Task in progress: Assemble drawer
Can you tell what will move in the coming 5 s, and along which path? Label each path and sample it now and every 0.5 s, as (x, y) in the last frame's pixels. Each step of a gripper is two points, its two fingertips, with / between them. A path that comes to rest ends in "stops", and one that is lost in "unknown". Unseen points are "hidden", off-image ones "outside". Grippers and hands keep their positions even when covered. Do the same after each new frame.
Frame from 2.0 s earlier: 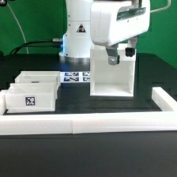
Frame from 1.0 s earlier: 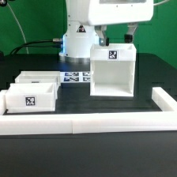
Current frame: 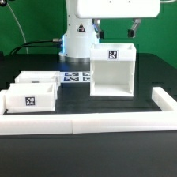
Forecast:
white drawer housing box: (113, 70) (113, 70) (113, 70) (114, 71) (116, 73) (120, 76) (125, 80) (129, 83) (129, 87) (129, 86) (127, 84)
gripper: (103, 38)/(128, 37) (119, 43)/(145, 44) (124, 52)/(149, 53) (127, 54)/(142, 54) (134, 54)/(135, 54) (134, 54)/(135, 54) (138, 58)/(140, 58) (148, 63)/(149, 63) (149, 67)/(150, 67) (150, 66)/(152, 66) (155, 65)/(156, 65)

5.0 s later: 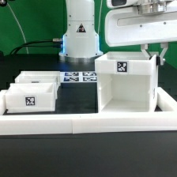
white drawer housing box: (127, 84) (127, 83) (129, 83) (134, 84) (139, 85) (144, 85) (146, 88) stops
gripper: (155, 65)/(156, 65) (153, 64)/(155, 64) (151, 65)/(153, 65) (155, 64)/(156, 64) (157, 66)/(157, 66) (160, 69)/(161, 69) (163, 72)/(164, 72) (161, 72)/(167, 73) (157, 70)/(172, 73) (135, 44)/(159, 42) (128, 40)/(157, 35)

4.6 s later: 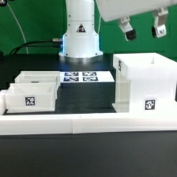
gripper: (133, 39)/(156, 36) (123, 41)/(154, 36) (86, 48)/(118, 44) (76, 51)/(108, 45) (56, 64)/(86, 62) (47, 68)/(76, 66) (43, 72)/(72, 70) (41, 90)/(69, 88) (41, 98)/(68, 96) (45, 99)/(65, 97) (54, 98)/(56, 98)

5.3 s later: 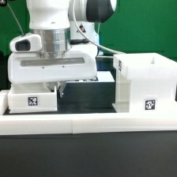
small white drawer with knob: (33, 98) (44, 87) (48, 87) (55, 90) (62, 94) (68, 95) (72, 96) (77, 97) (86, 99) (95, 100) (103, 103)
gripper: (54, 98)/(56, 98) (64, 88)/(65, 87) (65, 86)/(67, 85) (67, 87)/(69, 87) (68, 90)/(69, 89) (66, 90)/(66, 89) (66, 92)/(67, 91) (72, 93)/(72, 93) (78, 97)/(78, 96) (83, 98)/(83, 97) (89, 101)/(89, 100)

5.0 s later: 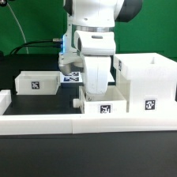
small white drawer with knob: (103, 103) (108, 104) (112, 104) (115, 104) (114, 105) (114, 105) (114, 105) (114, 105) (114, 105) (125, 104) (139, 103)
gripper: (89, 101)/(89, 100) (93, 101)/(92, 100) (96, 101)/(96, 100) (101, 101)/(100, 100) (100, 100)/(99, 96) (96, 86)/(94, 79) (75, 81)/(76, 73) (65, 96)/(63, 87) (76, 103)/(74, 92) (93, 104)/(91, 92) (105, 103)/(104, 91)

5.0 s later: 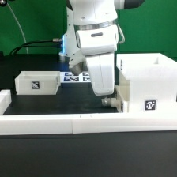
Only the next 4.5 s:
gripper: (105, 103)/(104, 91) (102, 103)/(102, 91) (70, 91)/(74, 80) (44, 74)/(53, 66) (40, 75)/(56, 67) (31, 71)/(55, 66) (33, 70)/(58, 67) (43, 74)/(67, 72) (45, 85)/(68, 84) (45, 86)/(68, 84)

